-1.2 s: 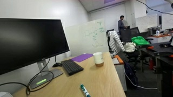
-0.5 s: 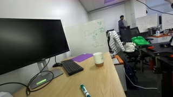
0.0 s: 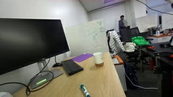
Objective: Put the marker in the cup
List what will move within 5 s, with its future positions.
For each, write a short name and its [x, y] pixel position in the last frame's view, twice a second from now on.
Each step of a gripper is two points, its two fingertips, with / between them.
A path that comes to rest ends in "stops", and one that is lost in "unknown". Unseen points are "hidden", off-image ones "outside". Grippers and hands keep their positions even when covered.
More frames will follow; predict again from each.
green and white marker: [86, 92] [86, 92] [86, 92] [86, 92] [86, 92] [86, 92] [86, 92] [83, 93] [77, 87] [77, 72] [79, 57]
gripper: outside [113, 18]/[103, 17] [95, 47]/[81, 50] [91, 55]/[77, 59] [88, 60]/[74, 64] [89, 77]/[75, 81] [87, 84]/[73, 89] [83, 89]/[77, 91] [78, 83]/[75, 84] [73, 60]/[71, 60] [78, 51]/[76, 51]

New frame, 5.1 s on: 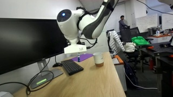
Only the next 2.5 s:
green and white marker: [79, 54] [85, 49] [91, 48] [96, 50] [97, 52] [97, 54]
gripper: [79, 50]/[77, 50] [85, 44]/[83, 44] [91, 42]/[89, 43] [96, 41]/[94, 42] [98, 44]/[96, 44] [98, 48]/[94, 48]

